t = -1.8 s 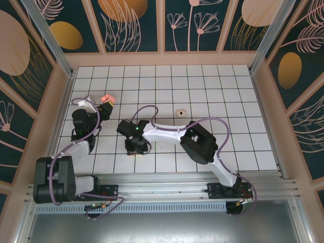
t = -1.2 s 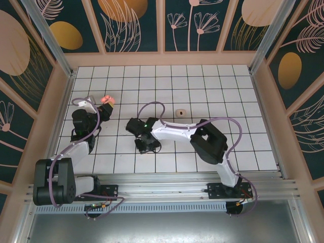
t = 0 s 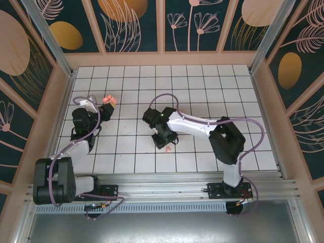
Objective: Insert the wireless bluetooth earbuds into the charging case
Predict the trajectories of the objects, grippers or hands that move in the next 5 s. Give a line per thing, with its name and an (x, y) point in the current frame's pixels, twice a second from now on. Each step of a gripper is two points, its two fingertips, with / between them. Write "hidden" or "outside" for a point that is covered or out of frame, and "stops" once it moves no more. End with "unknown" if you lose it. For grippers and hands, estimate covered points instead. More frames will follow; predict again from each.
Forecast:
pink charging case: (109, 101) (110, 101) (110, 101) (111, 101) (118, 103) (131, 105) (141, 107) stops
robot's left gripper: (110, 104)/(112, 103) (111, 104)/(112, 104) (111, 104)/(113, 104) (111, 105)/(113, 104) (112, 105)/(114, 104) (129, 108)/(131, 109) (143, 109)/(144, 111) stops
robot's right gripper: (162, 145)/(168, 141) (168, 150)/(176, 151) (166, 149)/(173, 150) (166, 148)/(171, 149) (167, 147)/(171, 148) (159, 106)/(163, 107) (145, 97)/(148, 96) (143, 105)/(147, 103) stops

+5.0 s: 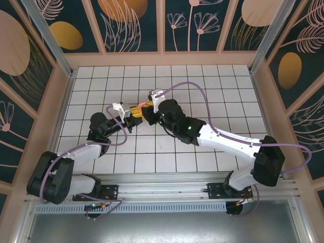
pink charging case: (143, 106) (143, 105) (143, 103) (142, 101) (142, 101) (143, 101) (143, 102) (142, 101) (142, 101) (141, 100) (140, 99)
pink earbud: hidden hidden hidden (182, 151) (182, 151) (182, 151) (182, 151) hidden hidden hidden (148, 100)
robot's left gripper: (144, 110)/(145, 112) (143, 109)/(145, 111) (142, 106)/(144, 109) (142, 104)/(143, 106) (141, 104)/(143, 106) (142, 105)/(143, 107) (141, 105)/(143, 107) (141, 105)/(143, 107) (141, 105)/(143, 107) (140, 104)/(142, 105) (140, 102)/(141, 104)
robot's right gripper: (144, 107)/(147, 105) (143, 109)/(148, 107) (139, 110)/(148, 105) (153, 102)/(161, 100) (178, 133)/(186, 135) (181, 147)/(190, 150) (180, 149)/(187, 151) (180, 150)/(185, 152) (181, 147)/(185, 148) (169, 113)/(172, 114) (151, 101)/(155, 100)

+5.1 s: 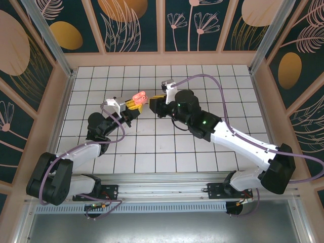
pink earbud: (148, 100) (140, 101) hidden hidden hidden hidden hidden hidden hidden hidden (142, 103)
robot's right gripper: (150, 100)/(153, 98) (141, 103)/(144, 101) (138, 98)/(141, 95) (137, 99)/(141, 96) (136, 100)/(140, 97) (136, 100)/(140, 98) (136, 103)/(139, 100) (134, 105)/(141, 100) (135, 103)/(144, 95) (144, 95)/(153, 89) (138, 100)/(144, 95)

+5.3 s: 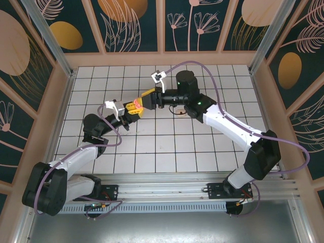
pink charging case: (139, 103) (143, 105) (151, 104) (157, 107) (164, 110) (165, 113) stops
robot's left gripper: (141, 105)/(143, 108) (143, 107)/(144, 110) (148, 102)/(150, 102) (161, 106)/(163, 105) (165, 113)/(166, 112) (163, 115)/(167, 112) (144, 108)/(154, 105) (88, 112)/(106, 107) (84, 116)/(102, 112) (83, 115)/(101, 110) (85, 111)/(103, 108)
robot's right gripper: (138, 100)/(142, 96) (149, 101)/(152, 97) (183, 97)/(190, 100) (193, 102)/(200, 105) (196, 102)/(202, 105) (198, 105)/(205, 108) (199, 104)/(209, 108) (212, 111)/(230, 113) (219, 115)/(236, 118) (214, 114)/(231, 114) (215, 111)/(232, 111)

